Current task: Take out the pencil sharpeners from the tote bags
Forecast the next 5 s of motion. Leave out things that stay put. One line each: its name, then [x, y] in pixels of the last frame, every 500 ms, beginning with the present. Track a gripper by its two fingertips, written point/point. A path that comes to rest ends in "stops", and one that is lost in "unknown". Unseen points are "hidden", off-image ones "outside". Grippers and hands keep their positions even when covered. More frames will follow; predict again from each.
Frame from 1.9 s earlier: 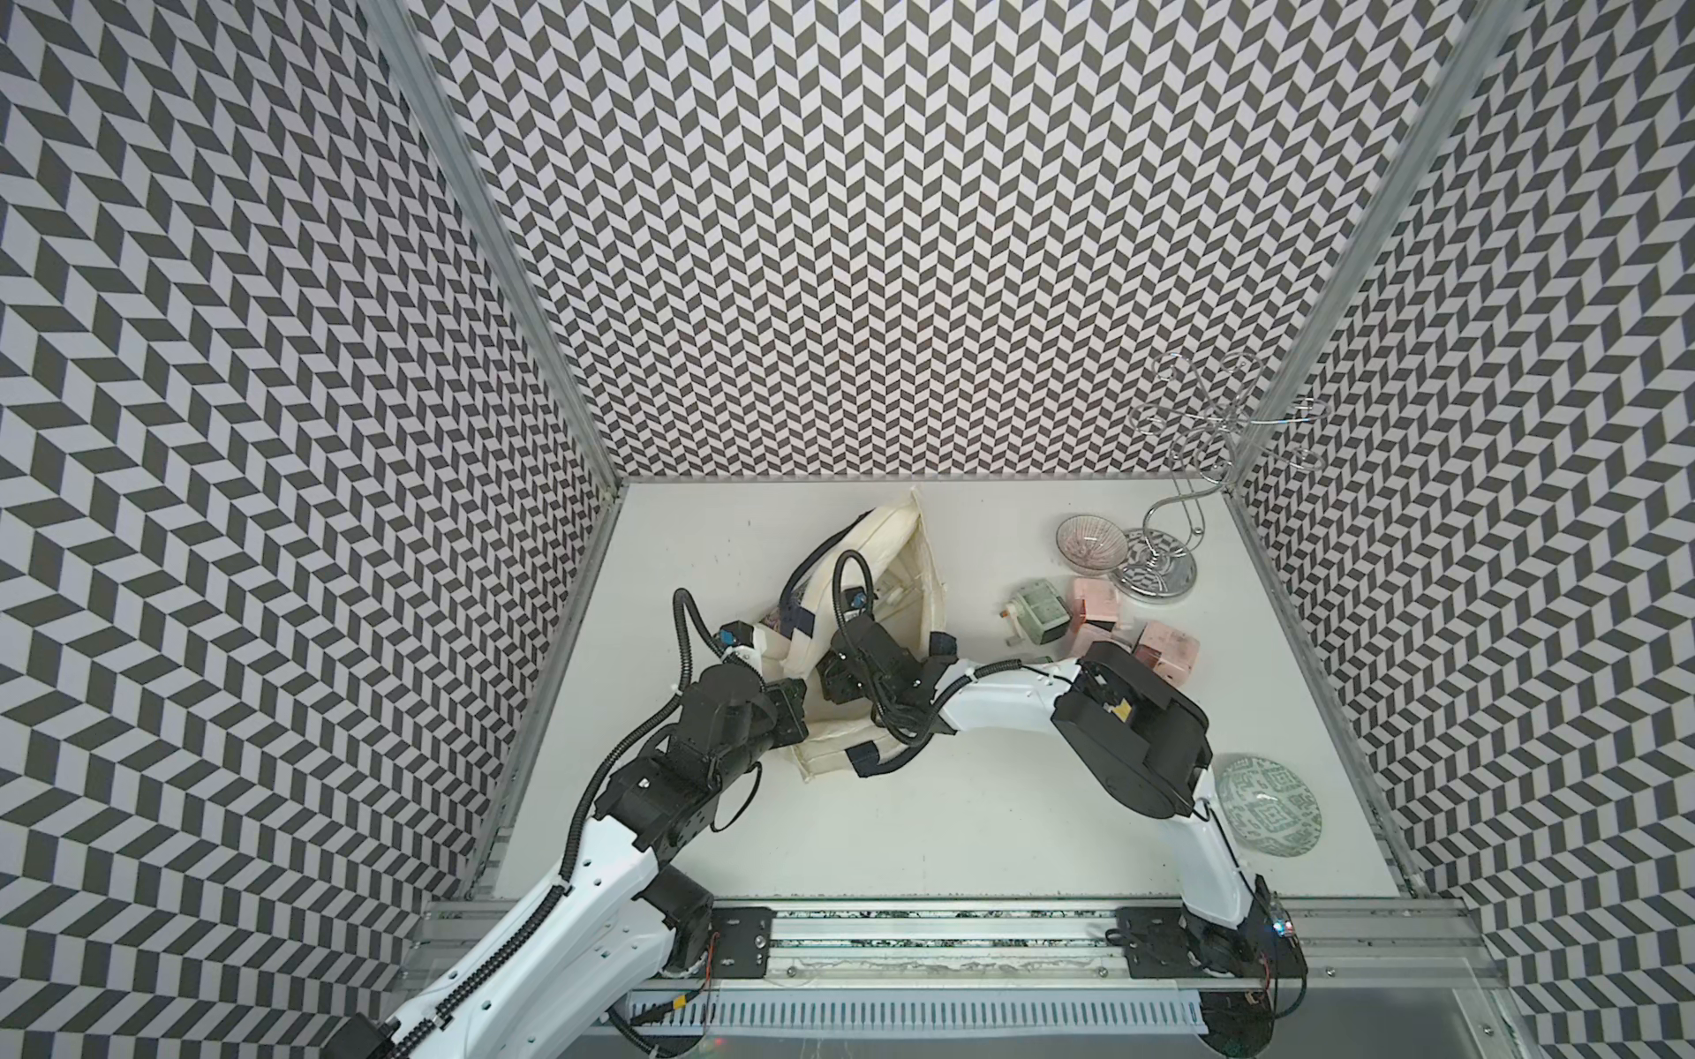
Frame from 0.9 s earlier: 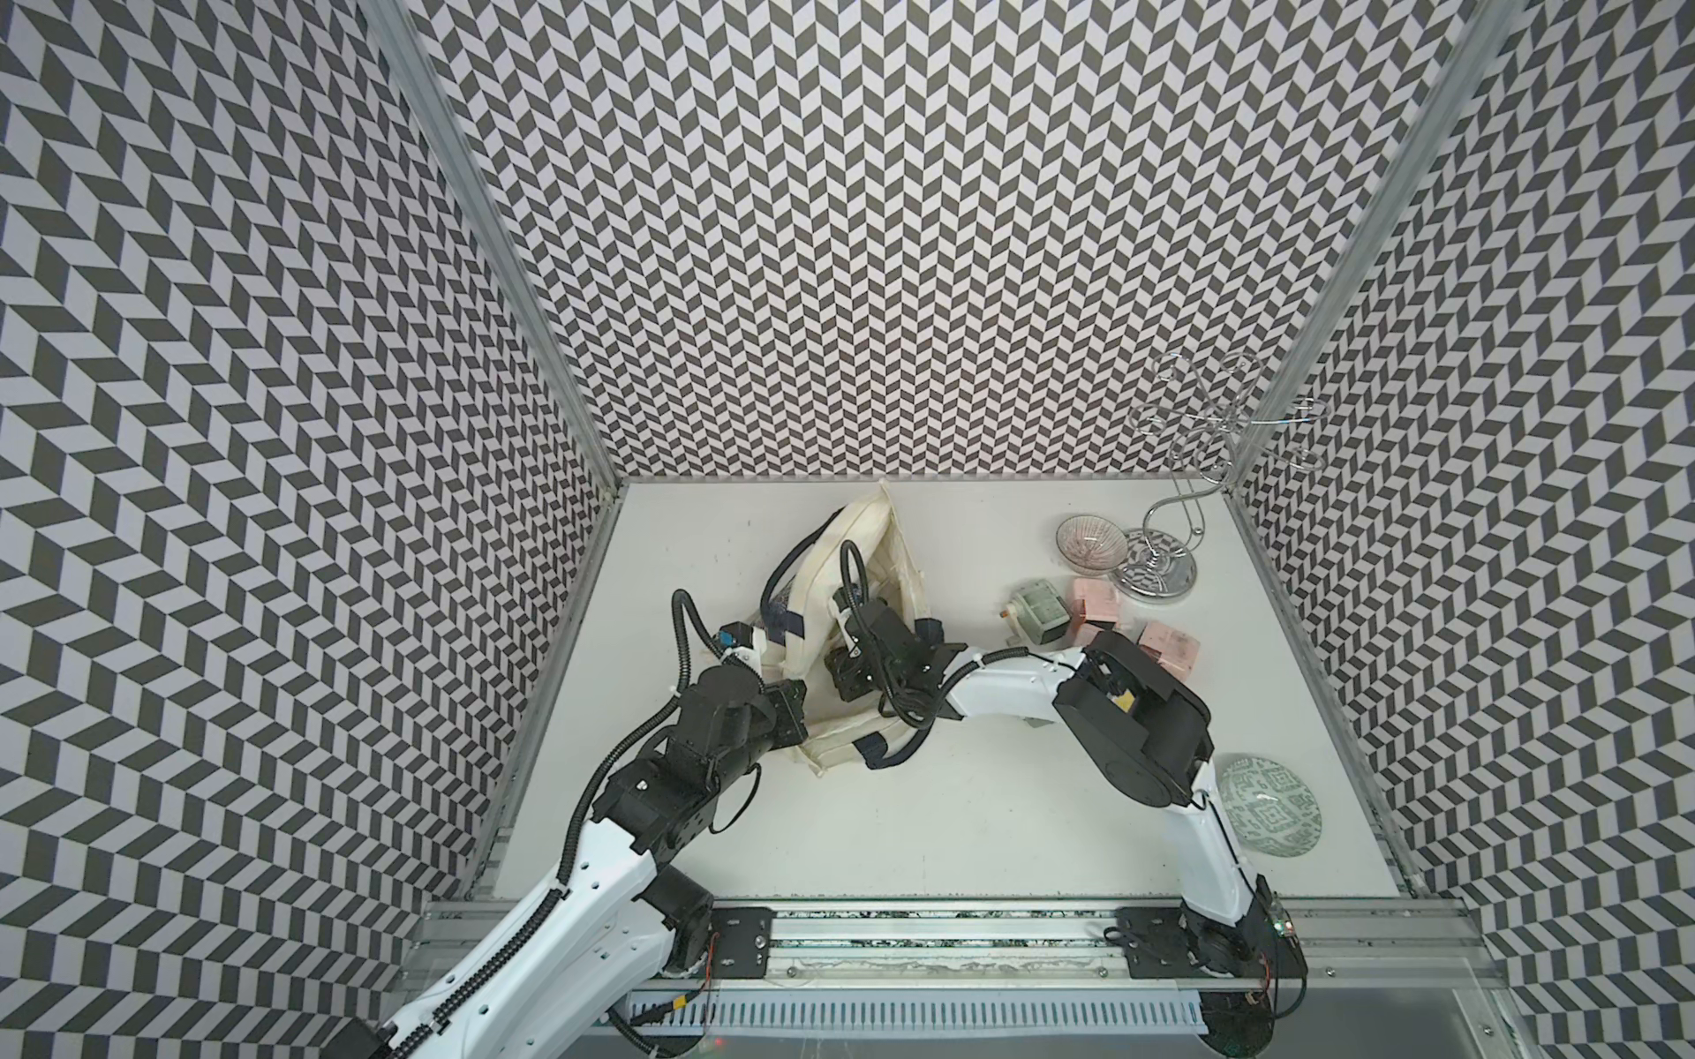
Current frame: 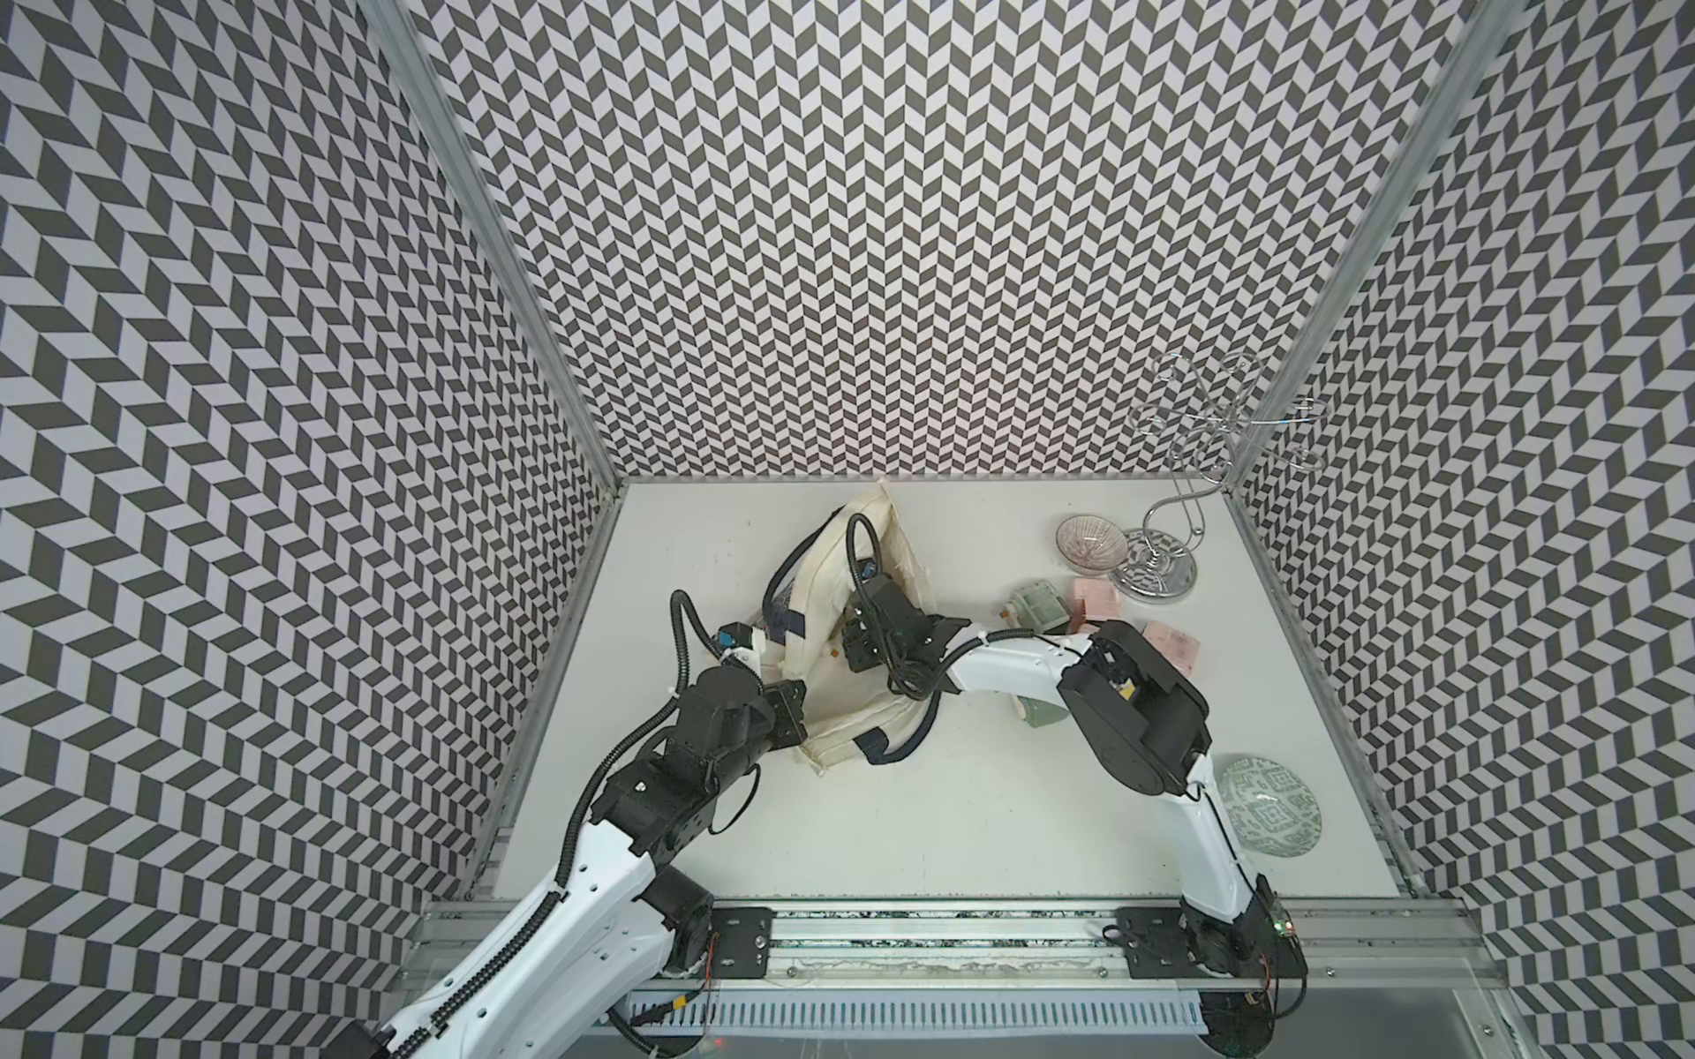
cream tote bag: [847, 633] [845, 633] [842, 630] [842, 630] [845, 620] [838, 611] [825, 606] [806, 601] stops
pink pencil sharpener: hidden hidden hidden hidden [861, 620] [872, 604] [925, 586] [964, 627] [947, 657] [938, 642] [934, 628]
left gripper: [802, 691]/[808, 707] [802, 691]/[808, 707] [802, 691]/[808, 707] [802, 691]/[808, 707] [805, 671]/[810, 687] [785, 650]/[793, 666] [754, 634]/[762, 647] [713, 613]/[721, 626] stops
right gripper: [837, 622]/[847, 659] [832, 630]/[845, 670] [829, 630]/[842, 670] [829, 630]/[842, 670] [854, 598]/[867, 643] [879, 572]/[895, 625] [948, 545]/[959, 608] [971, 590]/[981, 646] [945, 618]/[958, 663] [951, 602]/[963, 637] [960, 588]/[971, 614]

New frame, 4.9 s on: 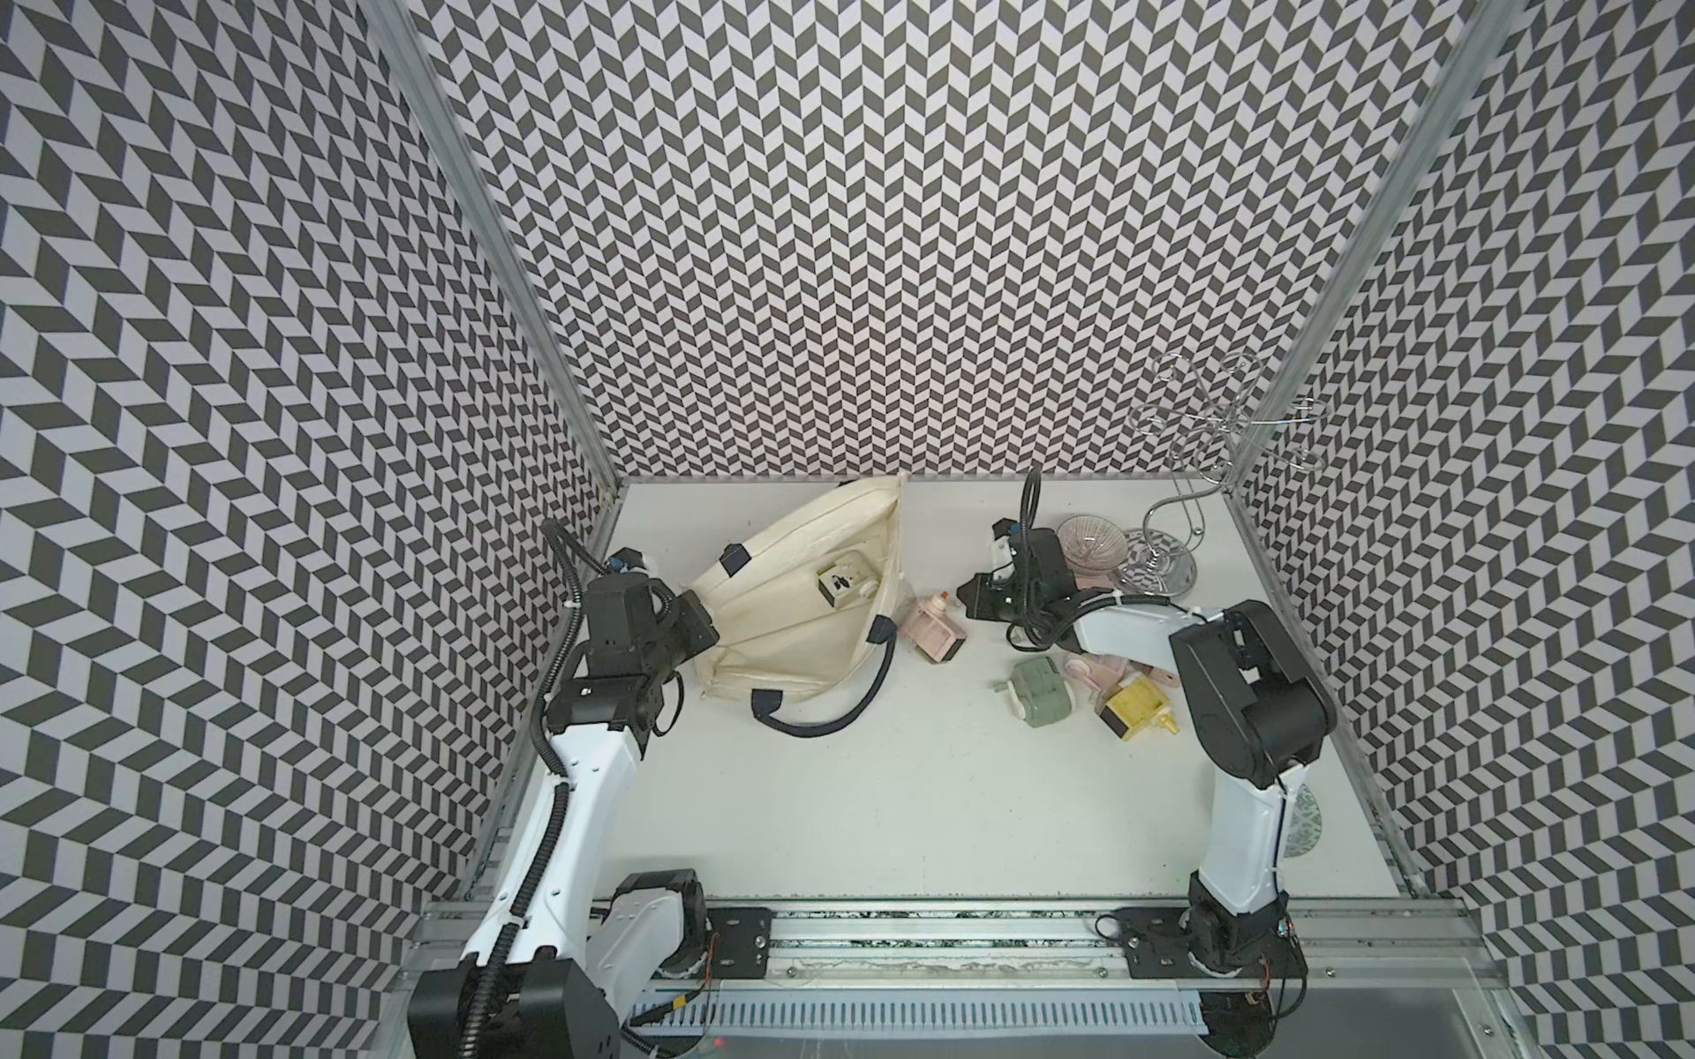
cream tote bag: [805, 601] [805, 605] [805, 614] [810, 622] [820, 624] [827, 622] [829, 620] [829, 620] [848, 627] [835, 612] [801, 590]
pink pencil sharpener: [932, 627] [942, 629] hidden hidden [945, 630] [947, 630] [952, 632] [957, 635] hidden hidden [972, 643]
cream pencil sharpener: [845, 577] [845, 579] [845, 585] [842, 589] [840, 590] hidden hidden hidden [871, 609] [865, 590] [859, 562]
left gripper: [707, 612]/[715, 625] [709, 619]/[717, 632] [716, 636]/[724, 650] [726, 649]/[732, 662] [739, 657]/[745, 669] [752, 665]/[758, 676] [754, 669]/[760, 679] [755, 670]/[760, 680] [759, 650]/[764, 661] [734, 615]/[740, 627] [692, 577]/[697, 590]
right gripper: [959, 588]/[969, 614] [964, 588]/[977, 614] [890, 588]/[915, 633] [840, 612]/[859, 659] [826, 625]/[837, 658] [801, 603]/[819, 632] [806, 572]/[821, 601] [814, 570]/[823, 603] [841, 593]/[849, 628] [845, 590]/[863, 632] [845, 575]/[874, 626]

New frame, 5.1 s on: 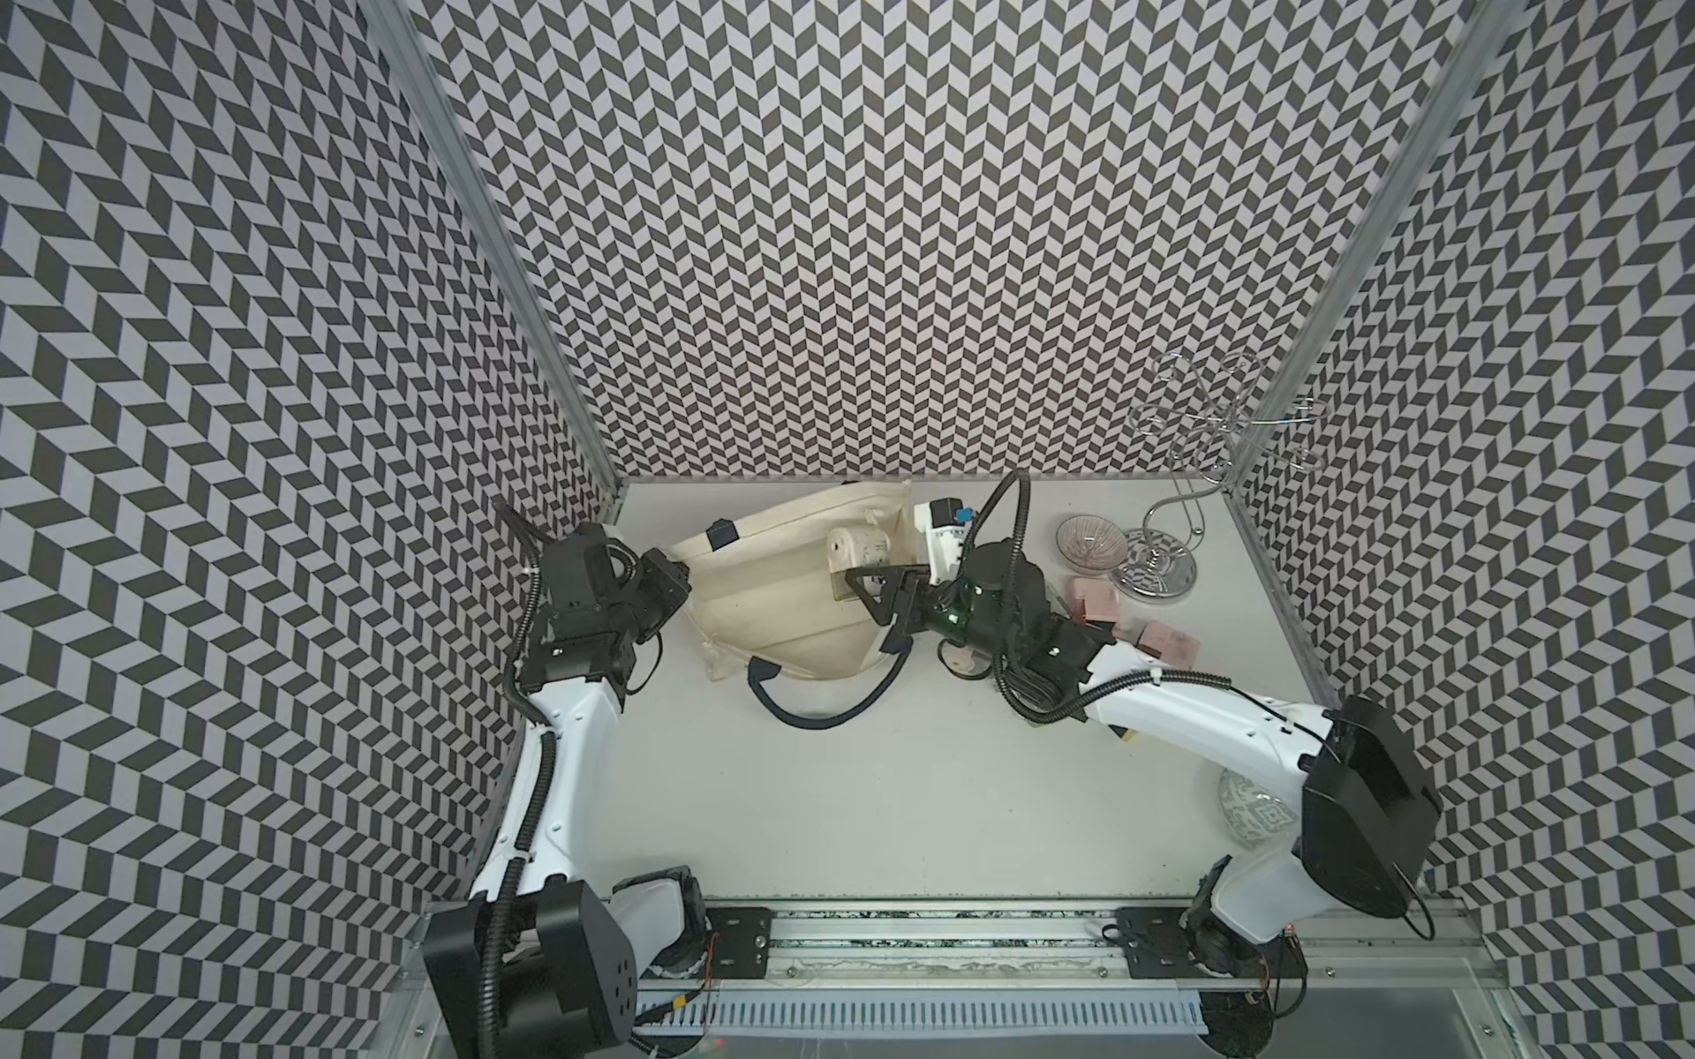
cream tote bag: [795, 585] [769, 578] [758, 580] [753, 582] [755, 582] [755, 582] [755, 578] [743, 549] [732, 517] [737, 503] [742, 503]
cream pencil sharpener: [858, 556] [930, 529] [944, 573] [953, 558] [962, 570] stops
left gripper: [683, 569]/[689, 582] [649, 541]/[652, 554] [641, 547]/[644, 560] [642, 559]/[645, 572] [644, 559]/[646, 572] [644, 559]/[646, 572] [646, 559]/[648, 572] [664, 533]/[668, 559] [690, 510]/[695, 550] [742, 538]/[740, 582] [772, 544]/[786, 586]
right gripper: [845, 572]/[877, 625] [916, 542]/[950, 597] [926, 574]/[946, 612] [936, 550]/[943, 584] [934, 572]/[943, 611] [905, 620]/[929, 663] [846, 688]/[879, 731] [796, 632]/[820, 673] [763, 557]/[777, 596] [813, 571]/[831, 609] [928, 525]/[954, 585]

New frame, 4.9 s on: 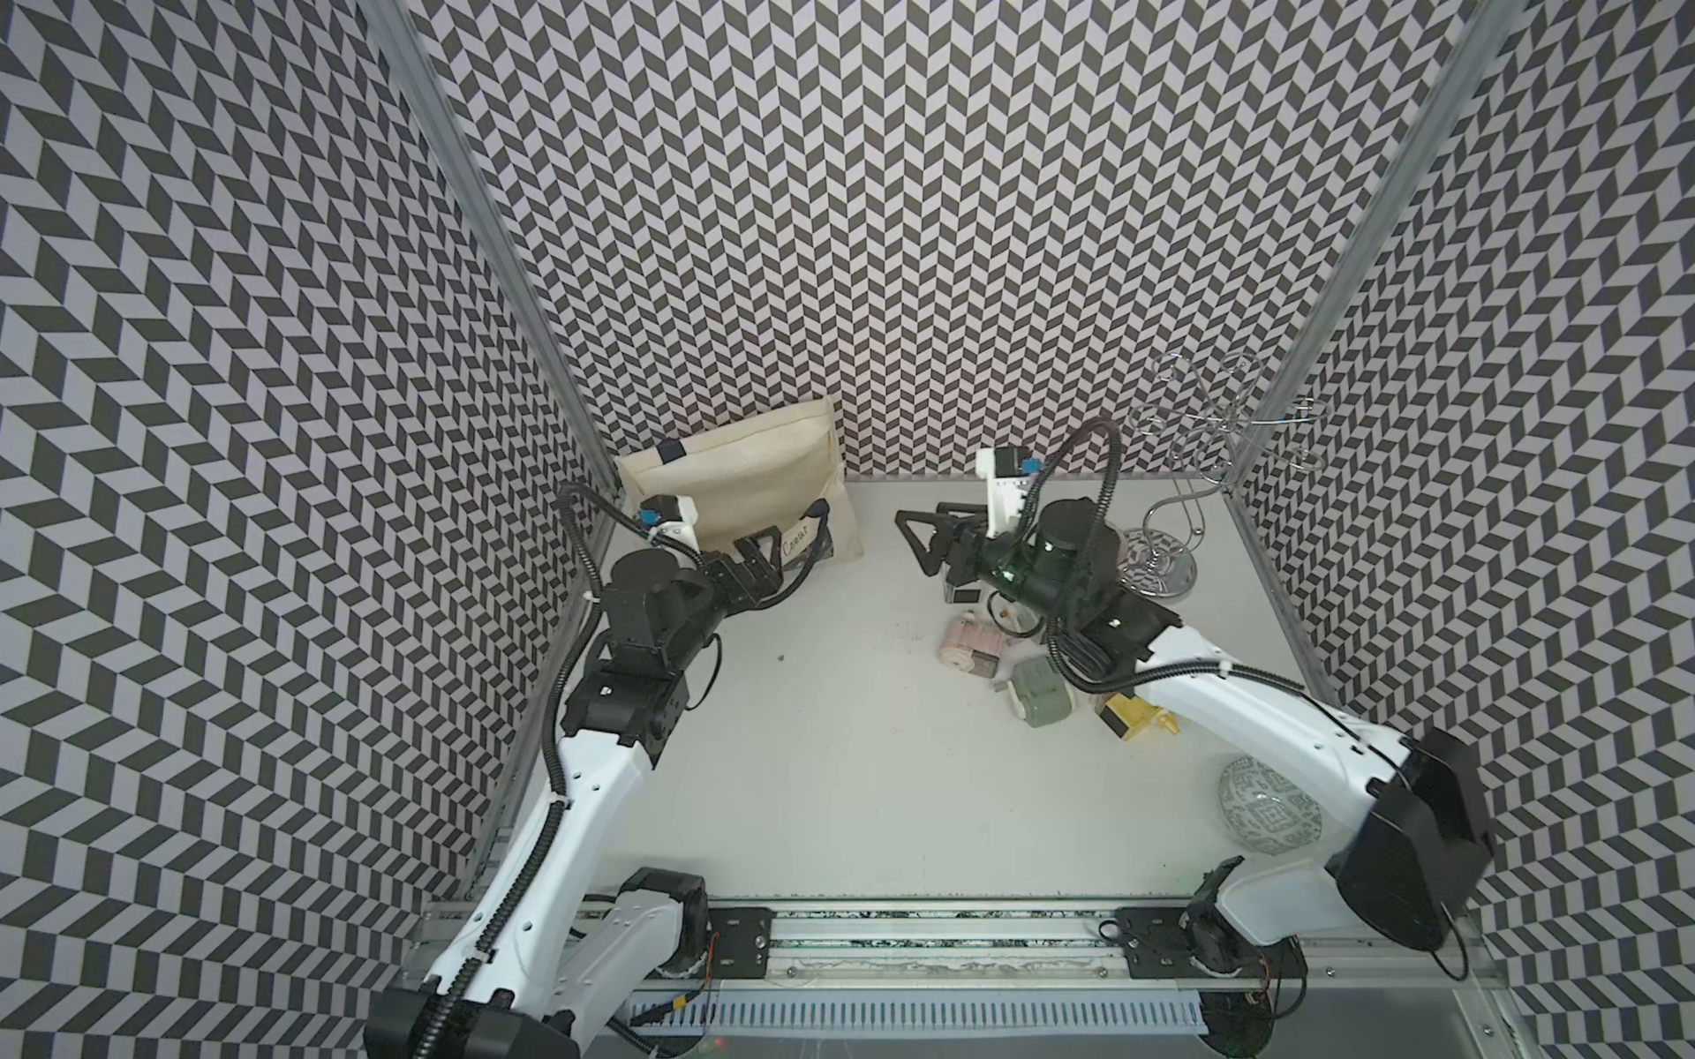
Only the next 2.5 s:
left gripper: [776, 527]/[781, 580] [736, 628]/[796, 618] [670, 621]/[736, 613] [655, 631]/[721, 623] [658, 614]/[724, 608] [670, 607]/[736, 604]
right gripper: [895, 514]/[930, 575] [1101, 588]/[1085, 645] [1128, 619]/[1112, 672] [1126, 615]/[1112, 668] [1123, 604]/[1108, 659] [1123, 601]/[1107, 657]

